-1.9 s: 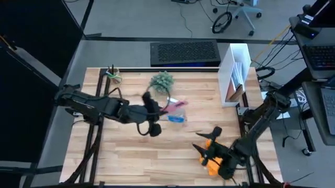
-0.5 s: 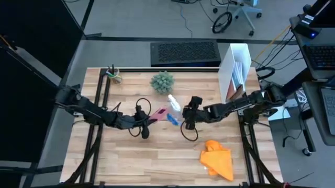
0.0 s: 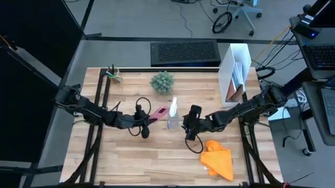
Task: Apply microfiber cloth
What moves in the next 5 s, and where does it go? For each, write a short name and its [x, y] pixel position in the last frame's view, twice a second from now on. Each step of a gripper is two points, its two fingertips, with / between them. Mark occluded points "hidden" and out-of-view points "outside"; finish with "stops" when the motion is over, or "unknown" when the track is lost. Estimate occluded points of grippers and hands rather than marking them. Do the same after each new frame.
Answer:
pink phone: [159, 114] [155, 103] [154, 98] [154, 97] [160, 96] [166, 96] [169, 96] stops
left gripper: [158, 119]/[155, 116] [155, 109]/[152, 106] [154, 103]/[152, 101] [155, 102]/[152, 100] [160, 101]/[157, 99] [166, 101]/[163, 99] stops
right gripper: [182, 126]/[183, 116] [179, 120]/[181, 108] [176, 116]/[179, 103] [173, 114]/[176, 100] [172, 114]/[175, 101] [170, 116]/[174, 104] [170, 116]/[174, 104] [172, 115]/[175, 101] stops

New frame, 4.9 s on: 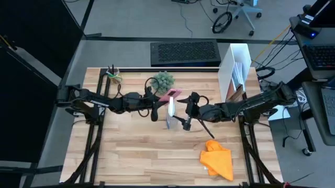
pink phone: [169, 97] [169, 97] [169, 97] [169, 97] [169, 96] [168, 95] [168, 94] [168, 95] [168, 96] [167, 105] [166, 110]
clear spray bottle: [171, 114] [171, 112] [168, 113] [168, 113] [167, 114] [167, 112] [169, 110] [171, 109] [171, 112] [173, 115] [178, 118]
left gripper: [169, 102]/[166, 99] [169, 102]/[166, 99] [169, 102]/[166, 99] [169, 102]/[166, 99] [168, 102]/[166, 99] [167, 100]/[165, 98] [167, 99]/[164, 97] [167, 100]/[164, 98] [167, 101]/[164, 99] [166, 110]/[163, 107] [165, 115]/[162, 113]
right gripper: [173, 116]/[176, 101] [172, 112]/[174, 96] [167, 114]/[172, 98] [167, 116]/[172, 101] [167, 114]/[171, 102] [167, 112]/[171, 102] [167, 112]/[173, 99] [168, 113]/[175, 100] [168, 118]/[175, 105] [171, 120]/[178, 107] [176, 122]/[184, 110]

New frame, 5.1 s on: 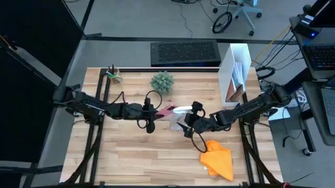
pink phone: [166, 111] [168, 114] [171, 116] [173, 119] [173, 117] [173, 116] [173, 117] [174, 120] [174, 122] [173, 127] [170, 128]
clear spray bottle: [179, 118] [179, 123] [180, 127] [180, 132] [180, 132] [180, 132] [181, 134] [182, 136] [183, 138] [181, 141] [181, 142]
left gripper: [164, 116]/[162, 113] [166, 118]/[164, 115] [169, 120]/[166, 118] [171, 123]/[169, 120] [170, 121]/[168, 118] [170, 120]/[168, 117] [170, 121]/[168, 118] [170, 123]/[168, 120] [170, 125]/[168, 122] [170, 131]/[168, 128] [166, 131]/[164, 128]
right gripper: [177, 123]/[186, 111] [180, 123]/[189, 110] [184, 124]/[191, 110] [187, 124]/[194, 109] [184, 127]/[193, 113] [180, 130]/[191, 117] [182, 136]/[192, 123] [186, 142]/[193, 129] [189, 148]/[195, 135] [189, 136]/[195, 123] [189, 133]/[196, 120]

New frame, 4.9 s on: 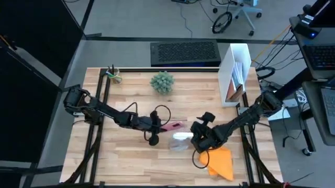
pink phone: [171, 127] [164, 134] [160, 138] [159, 140] [159, 143] [160, 144] [160, 148] [160, 151] [158, 145] [157, 138] [158, 127]
left gripper: [167, 130]/[165, 127] [159, 136]/[158, 133] [154, 140]/[154, 137] [155, 142]/[154, 139] [155, 145]/[154, 142] [156, 146]/[155, 143] [156, 150]/[155, 147] [155, 153]/[155, 150] [154, 148]/[153, 145] [153, 140]/[152, 137] [154, 130]/[152, 127]
right gripper: [189, 131]/[196, 118] [191, 143]/[197, 131] [192, 150]/[197, 138] [188, 149]/[193, 138] [186, 142]/[191, 130] [185, 138]/[190, 125] [185, 138]/[189, 126] [185, 140]/[189, 127] [189, 142]/[193, 127] [189, 143]/[191, 127] [181, 143]/[181, 126]

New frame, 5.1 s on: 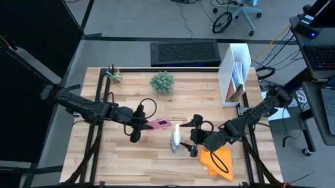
pink phone: [158, 125] [160, 122] [169, 112] [171, 112] [170, 110] [158, 114] [149, 142] [153, 152] [157, 149] [161, 149] [163, 149]
clear spray bottle: [176, 139] [174, 138] [174, 138] [174, 136] [174, 138] [174, 138] [174, 138] [173, 132] [171, 121] stops
left gripper: [154, 128]/[152, 125] [157, 125]/[155, 122] [167, 116]/[164, 113] [169, 117]/[166, 114] [169, 114]/[166, 112] [154, 119]/[152, 115] [143, 144]/[143, 141] [148, 154]/[147, 151] [153, 151]/[152, 147] [156, 150]/[156, 143] [155, 150]/[156, 143]
right gripper: [180, 143]/[180, 126] [176, 142]/[177, 124] [175, 142]/[176, 123] [175, 139]/[176, 127] [176, 142]/[178, 125] [191, 143]/[195, 127] [187, 162]/[188, 147] [178, 166]/[177, 152] [183, 153]/[183, 140] [201, 157]/[198, 145] [210, 162]/[207, 153]

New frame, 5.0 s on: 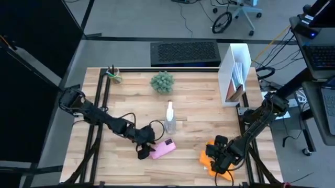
clear spray bottle: [170, 119] [170, 119] [170, 119] [169, 116] [169, 116] [168, 115] stops
orange microfiber cloth: [217, 160] [207, 158] [178, 150] [172, 152] [178, 149] [173, 150] [173, 149] [178, 146] [182, 146] [176, 153] [189, 149]
left gripper: [155, 150]/[156, 143] [157, 152]/[157, 149] [159, 157]/[159, 155] stops
right gripper: [210, 162]/[207, 153] [199, 155]/[198, 152] [177, 151]/[177, 148] [167, 150]/[167, 147] [172, 146]/[172, 143] [167, 148]/[167, 145] [167, 147]/[167, 144] [172, 143]/[172, 140] [176, 142]/[176, 139] [172, 149]/[172, 146] [183, 147]/[183, 144]

